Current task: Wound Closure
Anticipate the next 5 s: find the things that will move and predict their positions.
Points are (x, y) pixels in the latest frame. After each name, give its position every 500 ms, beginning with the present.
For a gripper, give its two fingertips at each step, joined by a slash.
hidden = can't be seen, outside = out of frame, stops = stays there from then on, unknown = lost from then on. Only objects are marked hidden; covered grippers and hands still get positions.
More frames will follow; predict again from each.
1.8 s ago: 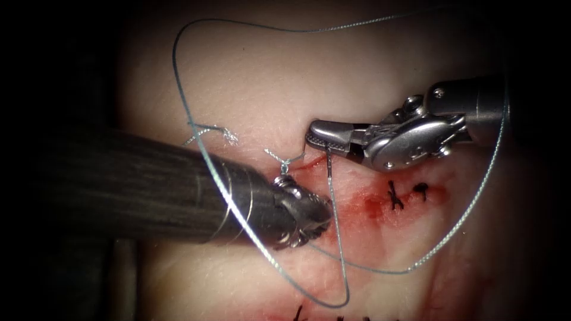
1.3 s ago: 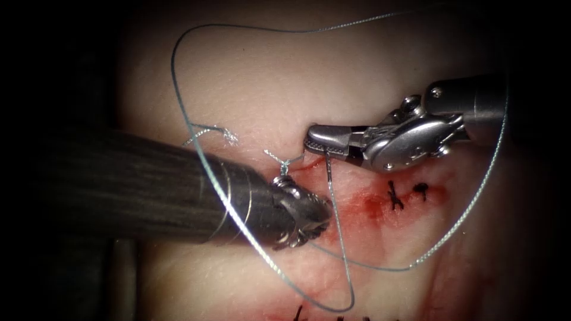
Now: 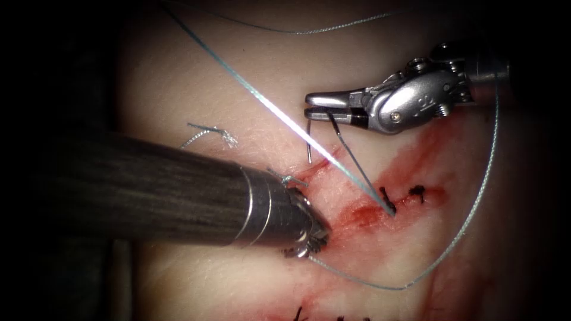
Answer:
curved suture needle: (319, 133) (310, 128) (315, 144) (319, 159) (323, 166) (324, 166) (324, 166) (324, 168) (325, 169) (334, 175) (346, 166)
blue-green suture thread: (357, 132) (375, 127) (384, 130) (393, 134) (392, 132) (392, 132) (391, 132) (391, 132) (391, 132) (378, 125) (363, 119)
left gripper: (327, 233)/(321, 243) (327, 232)/(322, 243) (327, 231)/(322, 242) (327, 230)/(321, 241) (331, 226)/(332, 239) (332, 209)/(344, 241) (330, 195)/(341, 238) (340, 199)/(343, 228) (350, 204)/(346, 218) (370, 194)/(369, 205) (381, 153)/(382, 163)
right gripper: (306, 99)/(305, 113) (298, 90)/(298, 105) (297, 101)/(297, 115) (295, 112)/(296, 124) (298, 124)/(300, 136) (300, 123)/(303, 135) (300, 123)/(303, 136) (299, 126)/(301, 138) (297, 129)/(300, 140) (324, 98)/(317, 130) (345, 78)/(331, 127)

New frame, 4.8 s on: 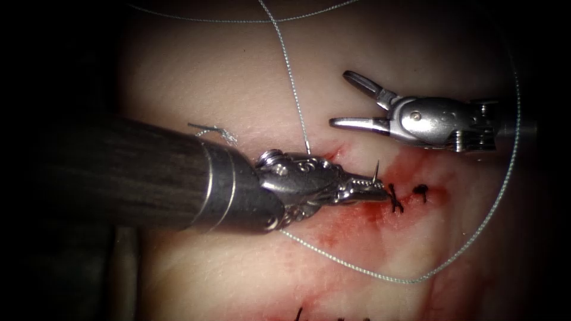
curved suture needle: (342, 179) (353, 147) (336, 114) (332, 76) (260, 34) hidden hidden hidden hidden hidden (159, 6)
blue-green suture thread: (368, 119) (357, 119) (357, 123) (364, 125) (359, 154) (350, 160) (326, 156) (326, 159) (328, 160) stops
left gripper: (384, 185)/(386, 196) (377, 105)/(377, 112) (350, 58)/(351, 71) (343, 15)/(345, 30) outside outside outside outside outside outside outside
right gripper: (344, 74)/(330, 122) (346, 83)/(333, 135) (285, 139)/(285, 148) (291, 166)/(294, 177) (319, 255)/(322, 264) (367, 276)/(371, 284) (411, 305)/(417, 314) outside (374, 121)/(371, 186) (318, 161)/(331, 195) (316, 195)/(314, 213)

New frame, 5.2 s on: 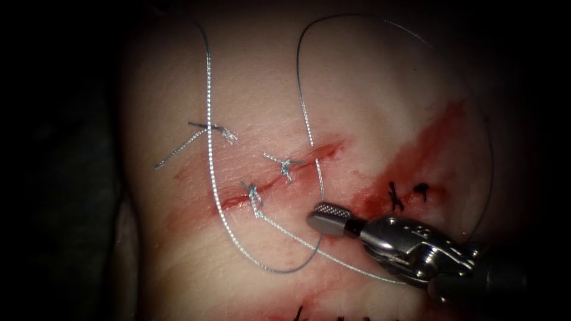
curved suture needle: (159, 6) (161, 6) (163, 7) (163, 7) (165, 8) (172, 12) (178, 28) (174, 61) (169, 94) (167, 115) (168, 116)
blue-green suture thread: (330, 160) (330, 160) (331, 160) (331, 160) (334, 161) (348, 163) (365, 169) (369, 182) (372, 195) (377, 198) (383, 186)
right gripper: (315, 208)/(308, 220) (317, 176)/(294, 200) (322, 158)/(303, 175) (326, 154)/(312, 166) (330, 166)/(324, 174) (396, 185)/(392, 192) (456, 195)/(451, 205) (410, 177)/(398, 197) (365, 160)/(346, 189) (338, 149)/(314, 184) outside

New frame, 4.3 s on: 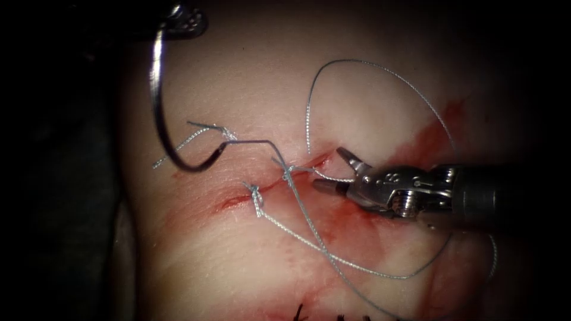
curved suture needle: (167, 114) (168, 116) (169, 117) (170, 119) (174, 121) (177, 122) (178, 123) (177, 124) (177, 124) (181, 124) (205, 118)
blue-green suture thread: (375, 203) (381, 191) (387, 178) (393, 166) (385, 173) (379, 178) (377, 179) (368, 181) (371, 185) (373, 190) (371, 192)
left gripper: (205, 19)/(203, 29) (208, 21)/(206, 32) (210, 23)/(208, 34) (212, 25)/(210, 36) (216, 27)/(214, 38) (220, 30)/(217, 40) (222, 30)/(219, 41) (221, 31)/(219, 42) (221, 31)/(219, 42) (225, 37)/(223, 47) (245, 64)/(243, 74)
right gripper: (338, 149)/(314, 184) outside outside outside outside (348, 159)/(335, 184) (347, 160)/(342, 167) (431, 156)/(427, 162) outside outside outside

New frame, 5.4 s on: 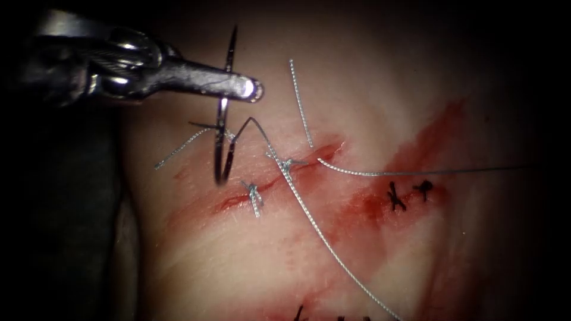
curved suture needle: (224, 114) (292, 132) (320, 166) (341, 195) (345, 206) (347, 209) (356, 207) (386, 174) (395, 127) (386, 117) (382, 111)
blue-green suture thread: (369, 194) (369, 169) (372, 163) (376, 164) (375, 163) (375, 163) (381, 163) (404, 160) (422, 158) stops
left gripper: (260, 86)/(260, 95) (332, 190)/(327, 210) (343, 232)/(337, 251) (361, 264)/(354, 281) (371, 277)/(363, 295) (375, 281)/(367, 298) (369, 259)/(356, 299) (327, 156)/(300, 259) (294, 159)/(291, 165) (321, 152)/(319, 157) (323, 153)/(320, 159)
right gripper: outside (501, 121)/(488, 145) (394, 155)/(390, 179) (357, 163)/(355, 188) (342, 164)/(342, 182) (336, 162)/(338, 184) (346, 158)/(346, 169) (386, 114)/(386, 127) (412, 62)/(409, 73) (404, 58)/(401, 71) (401, 56)/(398, 70)

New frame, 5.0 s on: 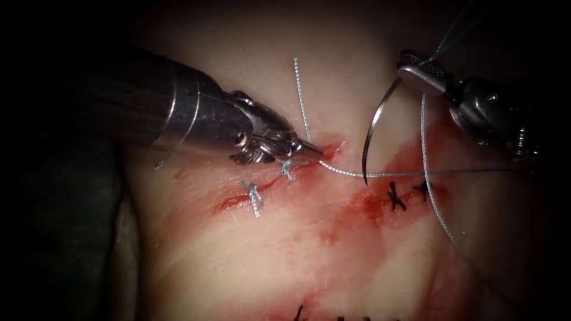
curved suture needle: (382, 111) (382, 114) (377, 117) (377, 116) (377, 115) (375, 112) (370, 109) (367, 95) (356, 85) (329, 98) (321, 109)
left gripper: (323, 153)/(320, 159) (321, 157)/(319, 162) (321, 157)/(319, 162) (316, 159)/(312, 164) (311, 160)/(305, 166) (305, 160)/(298, 166) (302, 160)/(295, 166) (306, 162)/(300, 168) (313, 165)/(306, 170) (315, 168)/(309, 173) (308, 171)/(301, 176)
right gripper: (401, 56)/(398, 70) (401, 59)/(399, 73) (399, 61)/(396, 75) (399, 58)/(396, 72) (399, 56)/(396, 70) (397, 53)/(394, 67) (392, 50)/(388, 65) (384, 37)/(381, 51) (367, 32)/(364, 46) (335, 51)/(332, 65) (321, 68)/(319, 83)

